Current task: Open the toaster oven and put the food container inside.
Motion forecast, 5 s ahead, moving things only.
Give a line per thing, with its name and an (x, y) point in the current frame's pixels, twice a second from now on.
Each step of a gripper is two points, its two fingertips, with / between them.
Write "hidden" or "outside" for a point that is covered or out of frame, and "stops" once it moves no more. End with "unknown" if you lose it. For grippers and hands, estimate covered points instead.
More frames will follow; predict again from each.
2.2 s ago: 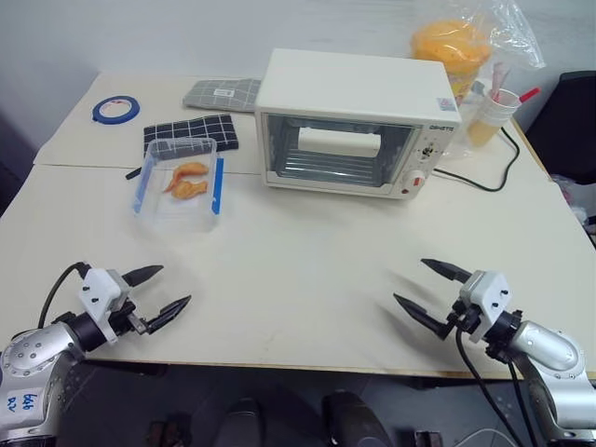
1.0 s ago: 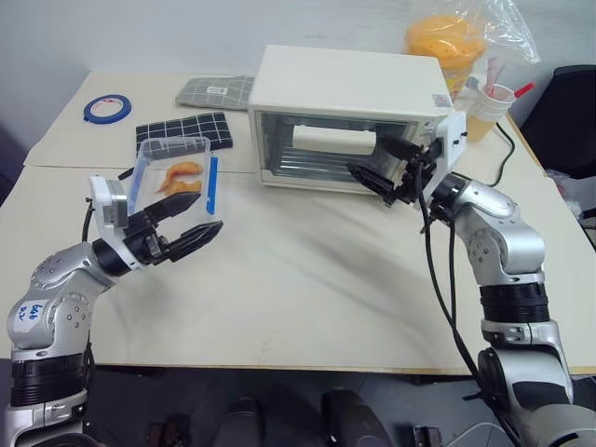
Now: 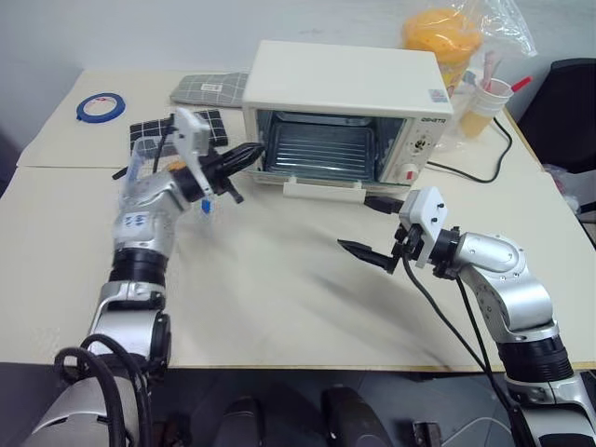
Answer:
clear plastic food container with blue clips: (166, 183) (175, 181) (179, 181) (184, 180) (189, 179) (194, 178) (198, 176) (206, 174) (212, 176) (198, 177) (199, 181)
glass toaster oven door with white handle: (322, 179) (327, 200) (327, 220) (331, 221) (335, 222) stops
left gripper: (262, 144)/(264, 148) (274, 187)/(278, 194) (255, 216)/(265, 232) (224, 208)/(234, 221) (193, 200)/(203, 210) (174, 192)/(185, 200) (191, 187)/(203, 195) (182, 186)/(192, 193) (176, 189)/(185, 196) (151, 194)/(159, 200) (148, 188)/(154, 194)
right gripper: (363, 200)/(337, 240) (393, 210)/(364, 250) (404, 216)/(374, 259) (389, 220)/(364, 265) (374, 224)/(353, 272) (362, 229)/(345, 278) (363, 234)/(345, 283) (363, 236)/(345, 283) (363, 236)/(344, 282) (363, 235)/(344, 282) (377, 236)/(357, 282)

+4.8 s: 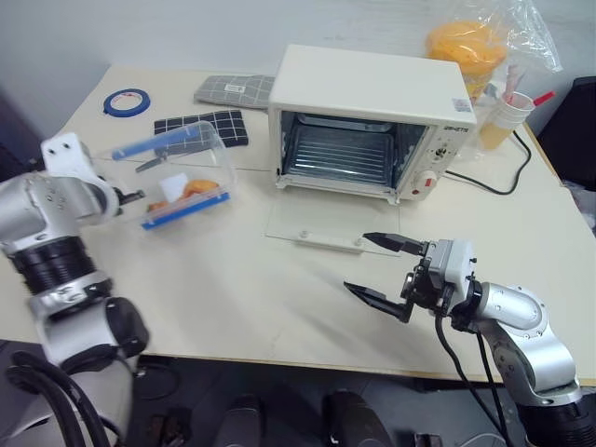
clear plastic food container with blue clips: (168, 176) (245, 189) (284, 195) (323, 202) (355, 207) (355, 207) (355, 207) (346, 185) (352, 171) (355, 160) (350, 153)
left gripper: (114, 191)/(122, 197) (200, 183)/(203, 190) (242, 181)/(244, 188) (283, 180)/(286, 187) (318, 170)/(320, 179) (252, 184)/(258, 195) (295, 244)/(297, 249) (330, 215)/(332, 219) (321, 200)/(323, 204) (313, 190)/(315, 193) (298, 187)/(301, 190)
right gripper: (362, 235)/(344, 282) (399, 238)/(376, 281) (420, 239)/(389, 279) (441, 240)/(401, 276) (457, 238)/(412, 273) (423, 255)/(396, 289) (394, 267)/(392, 271) (396, 216)/(394, 220) (384, 213)/(382, 216) (383, 205)/(381, 209) (401, 217)/(399, 221)

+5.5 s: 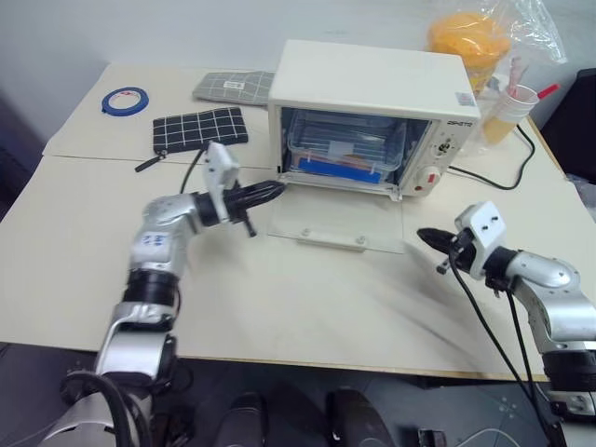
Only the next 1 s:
glass toaster oven door with white handle: (336, 220) (338, 204) (340, 175)
left gripper: (283, 183)/(286, 187) (237, 202)/(241, 215) (215, 205)/(224, 227)
right gripper: (419, 229)/(417, 233) (400, 218)/(398, 222) (401, 189)/(399, 193)

